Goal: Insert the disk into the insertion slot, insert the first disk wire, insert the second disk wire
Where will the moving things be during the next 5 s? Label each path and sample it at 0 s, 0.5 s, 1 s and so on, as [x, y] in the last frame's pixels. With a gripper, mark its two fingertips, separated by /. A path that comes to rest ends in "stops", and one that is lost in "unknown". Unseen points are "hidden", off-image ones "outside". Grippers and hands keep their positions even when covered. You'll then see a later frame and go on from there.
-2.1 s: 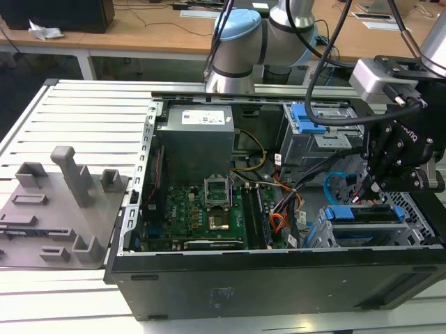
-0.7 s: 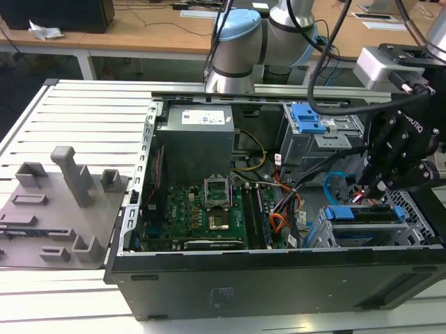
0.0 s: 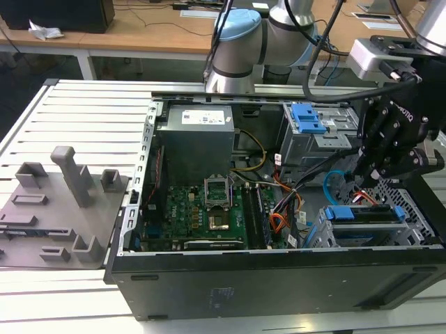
gripper: [362, 173]/[368, 184] [358, 167]/[365, 177] [358, 168]/[366, 178] [354, 160]/[362, 170] [349, 159]/[357, 169] [348, 163]/[356, 172] [348, 163]/[357, 172] [349, 164]/[358, 173] [348, 168]/[357, 178] [345, 170]/[354, 180] [344, 172]/[353, 181]

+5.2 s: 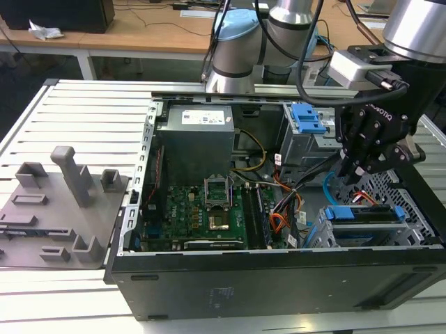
gripper: [346, 174]/[351, 179] [347, 175]/[350, 178] [348, 176]/[351, 179] [352, 184]/[355, 187] [351, 189]/[354, 192] [349, 193]/[352, 196] [349, 193]/[352, 196] [349, 193]/[351, 196] [348, 192]/[350, 196] [347, 192]/[349, 195] [351, 192]/[353, 195]

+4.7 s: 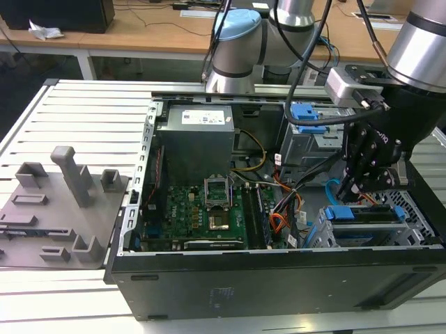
blue SATA cable: [334, 190] [339, 190] [343, 190] [345, 190] [347, 191] stops
gripper: [347, 192]/[349, 195] [355, 192]/[357, 195] [360, 194]/[362, 197] [363, 197]/[366, 200] [366, 199]/[368, 203] stops

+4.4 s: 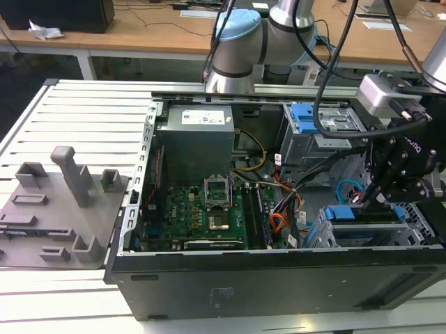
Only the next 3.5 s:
gripper: [371, 200]/[373, 203] [369, 200]/[372, 204] [369, 202]/[371, 206] [368, 204]/[370, 208] [366, 200]/[372, 211] [374, 189]/[381, 200] [386, 183]/[386, 183] [383, 183]/[383, 183]

